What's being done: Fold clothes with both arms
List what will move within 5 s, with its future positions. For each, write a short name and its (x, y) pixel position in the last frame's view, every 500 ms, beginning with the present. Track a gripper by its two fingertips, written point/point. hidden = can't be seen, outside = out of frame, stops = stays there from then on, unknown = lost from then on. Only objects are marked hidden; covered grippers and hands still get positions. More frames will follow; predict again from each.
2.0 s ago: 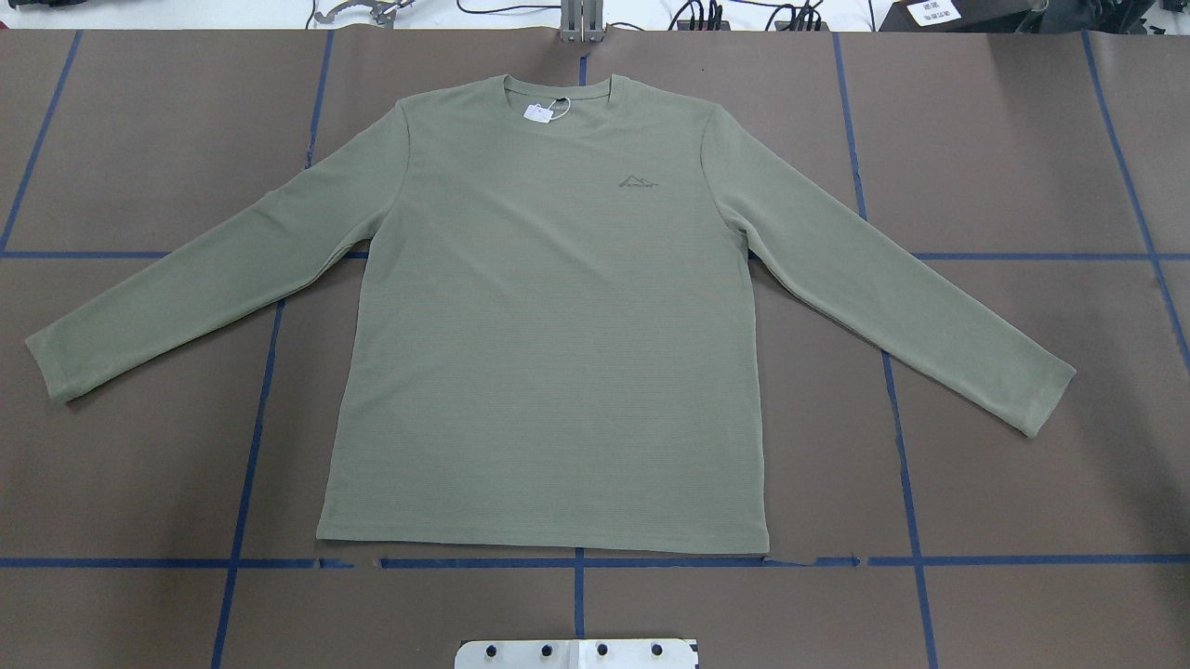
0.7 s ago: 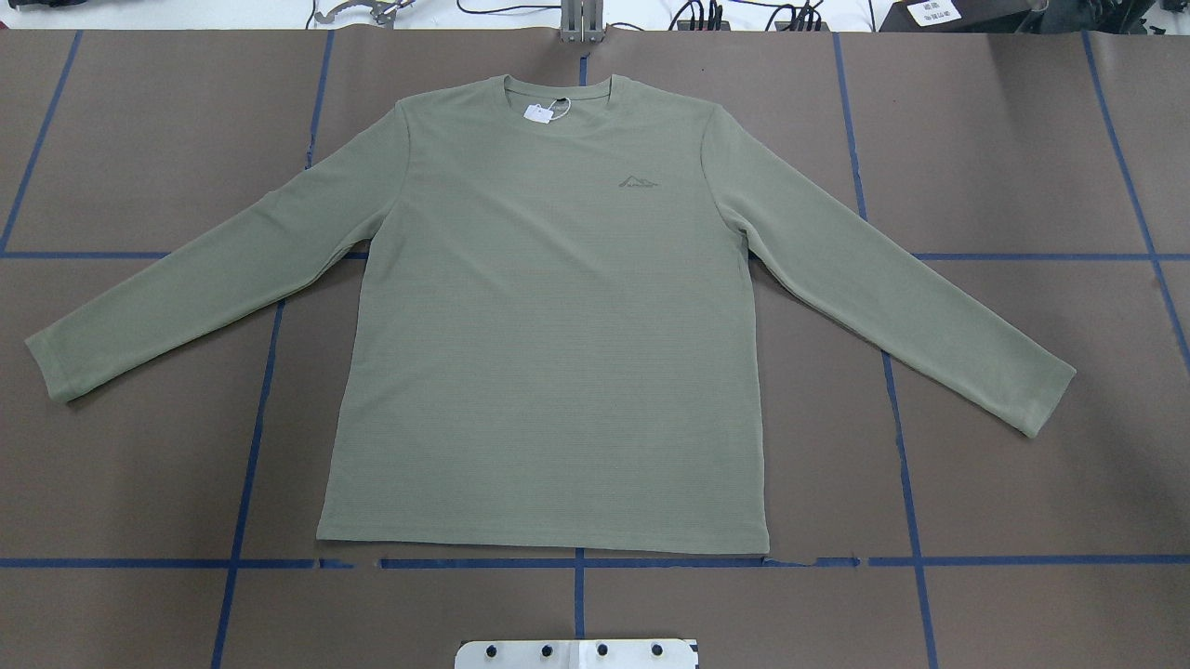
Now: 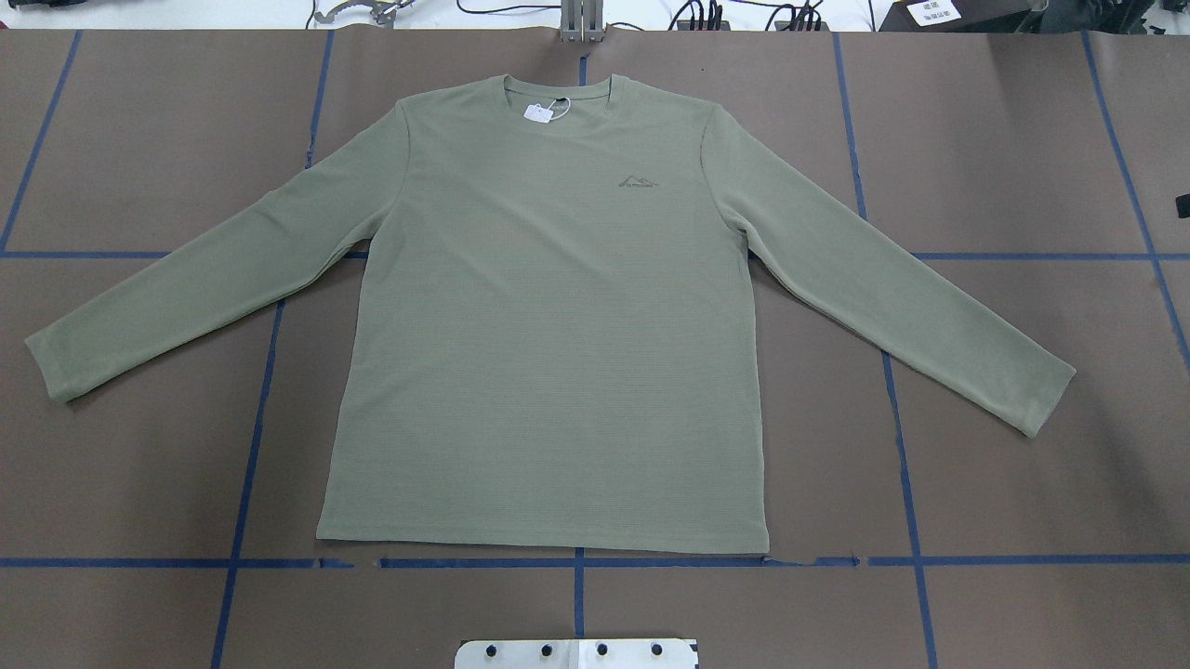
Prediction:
robot's right gripper: (1175, 210)/outside (1032, 276)/(1091, 283) (1036, 337)/(1086, 342) (1046, 356)/(1093, 361) (1037, 362)/(1083, 367) (1027, 360)/(1068, 363) (1030, 360)/(1069, 363) (1050, 364)/(1061, 365) (1052, 356)/(1054, 356) (1061, 310)/(1063, 310) (1011, 209)/(1013, 209)

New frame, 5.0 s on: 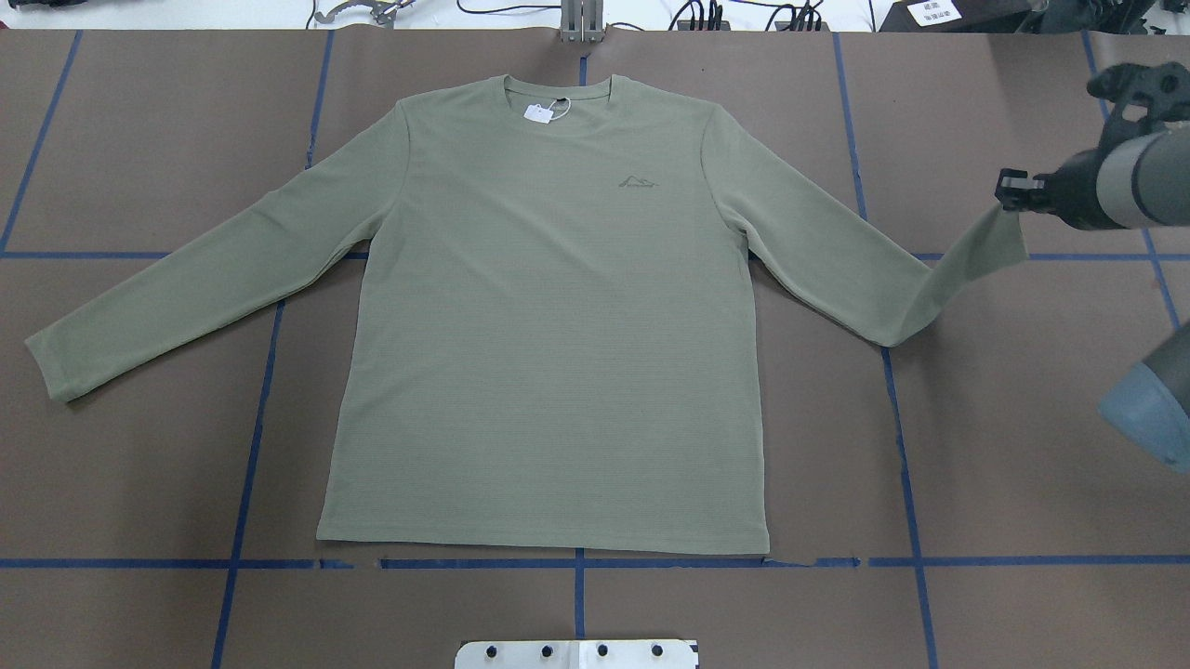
green long-sleeve shirt: (547, 307) (533, 303) (521, 306) (513, 312) stops
robot's left gripper: outside outside outside outside outside outside outside outside outside outside/(21, 364) (4, 351)/(56, 392)
robot's right gripper: (1004, 199)/(1007, 200) (889, 82)/(892, 83) outside (515, 46)/(518, 47) (434, 93)/(436, 94) (369, 82)/(397, 92) (344, 50)/(423, 79) (526, 62)/(611, 70) (825, 93)/(907, 81) (1047, 151)/(1117, 136) (1080, 160)/(1150, 146)

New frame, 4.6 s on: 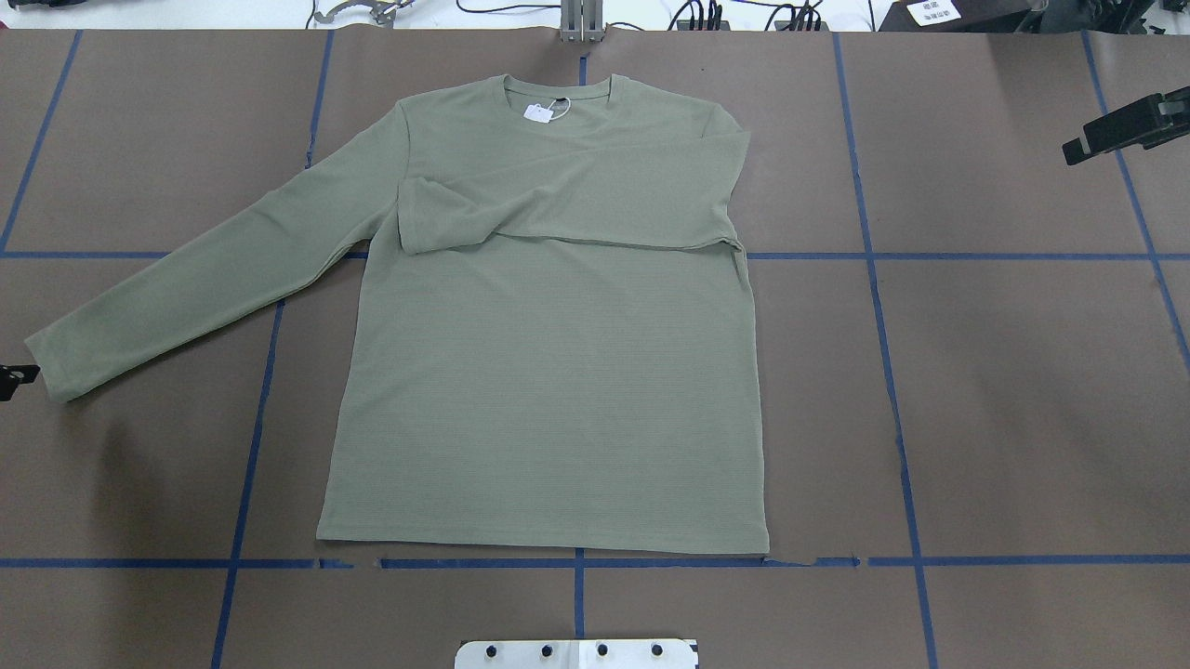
green long-sleeve shirt: (511, 316) (511, 316) (511, 316) (511, 316) (519, 315) (526, 315) (534, 314) (544, 316) (553, 318) stops
robot's left gripper: outside/(33, 371) (11, 357)/(61, 398) (40, 379)/(73, 409) (46, 383)/(69, 403) (65, 382)/(65, 382) (109, 319)/(109, 320) (225, 158)/(225, 159) (372, 26)/(373, 26) (581, 47)/(582, 47) (669, 145)/(669, 145) (706, 173)/(738, 182)
robot's right gripper: (1065, 156)/(1135, 141) (1082, 161)/(1152, 147) (1086, 167)/(1156, 154) (1087, 169)/(1157, 156) (1092, 174)/(1163, 161) (1102, 172)/(1173, 159) (1107, 172)/(1178, 160) (1111, 172)/(1182, 161) stops

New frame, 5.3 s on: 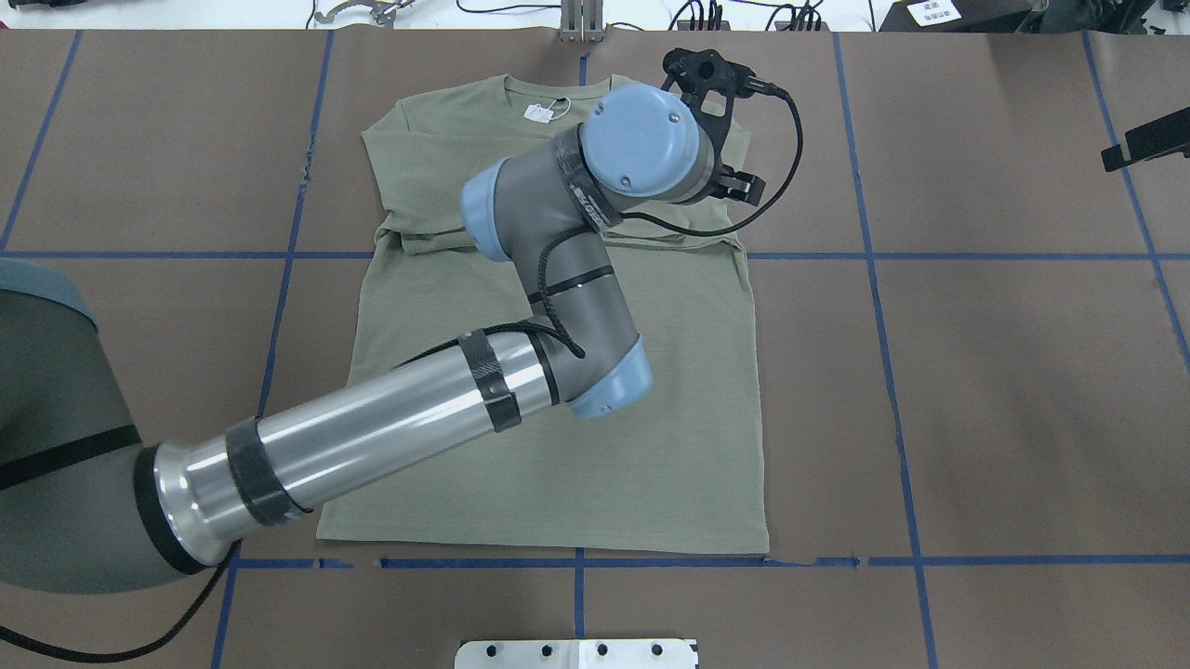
robot's left gripper: (668, 165)/(730, 187) (498, 122)/(560, 154) (268, 95)/(333, 136) (172, 92)/(235, 139) stops
robot's right gripper: (1102, 162)/(1173, 148) (906, 135)/(973, 115) (665, 134)/(734, 123) (567, 178)/(627, 157) (587, 213)/(634, 185) (597, 224)/(630, 204) (599, 227)/(625, 211) (609, 226)/(616, 222) (631, 184)/(632, 183) (686, 142)/(687, 141) (712, 132)/(713, 131)

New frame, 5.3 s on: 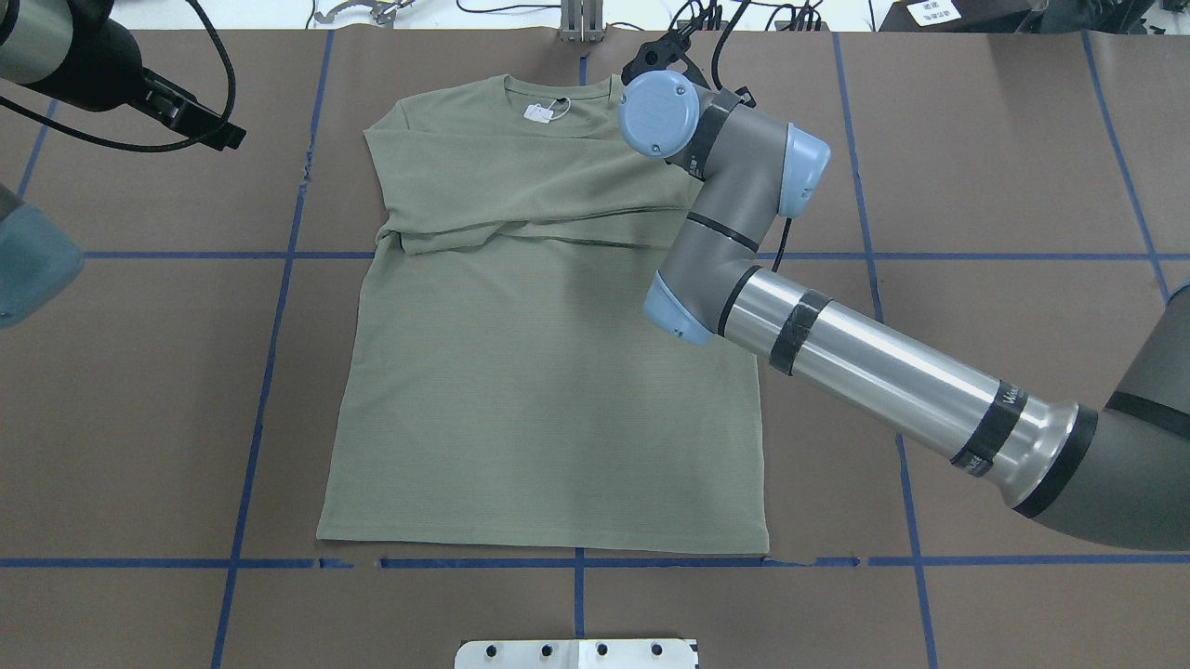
robot's left gripper: (172, 93)/(238, 138) (171, 92)/(240, 133) (116, 157)/(190, 185) (153, 294)/(221, 302) (269, 436)/(326, 423) (324, 519)/(355, 503) (321, 526)/(351, 513) (317, 528)/(347, 515) (318, 528)/(348, 516) (330, 524)/(341, 520) (345, 518)/(347, 518)
robot's right gripper: (713, 134)/(719, 130) (675, 144)/(717, 126) (670, 227)/(740, 222) (697, 375)/(772, 387) (708, 449)/(772, 468) (707, 462)/(764, 483) (708, 458)/(768, 481) (709, 456)/(771, 480) (709, 456)/(772, 480) (711, 458)/(773, 481) (718, 474)/(773, 498)

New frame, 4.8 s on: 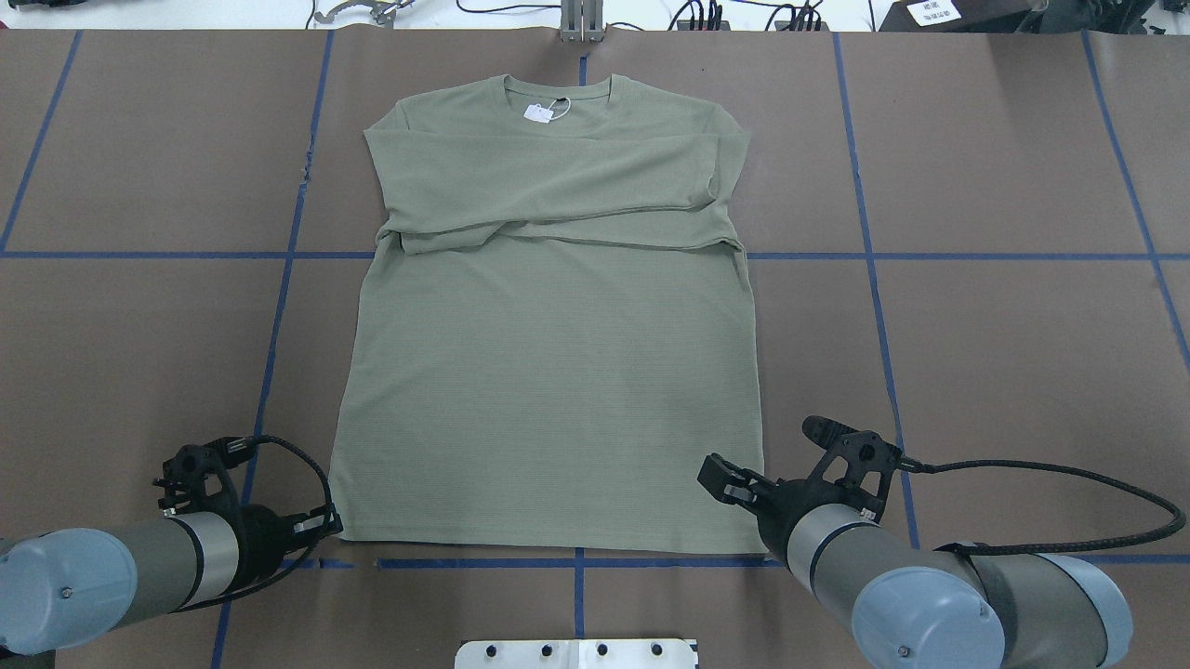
green long-sleeve shirt: (556, 322) (558, 322) (559, 322) (559, 322) (560, 322) (560, 322) (560, 328) (562, 383) (560, 389) (559, 315) (553, 299)
robot's left gripper: (338, 521)/(340, 520) (351, 514)/(353, 513) (356, 510)/(358, 510) (358, 510)/(360, 509) (359, 510)/(361, 509) (360, 510)/(362, 509) (362, 515)/(364, 514) (315, 547)/(317, 546) (332, 465)/(334, 464) (332, 299)/(335, 298) (323, 190)/(325, 189)
robot's right gripper: (713, 463)/(774, 486) (726, 498)/(774, 519) (737, 531)/(783, 548) (740, 528)/(783, 544) (738, 530)/(778, 545) (747, 539)/(758, 542) (755, 536)/(756, 537) (809, 559)/(810, 559) (799, 502)/(800, 503) (765, 316)/(767, 316) (733, 203)/(734, 203)

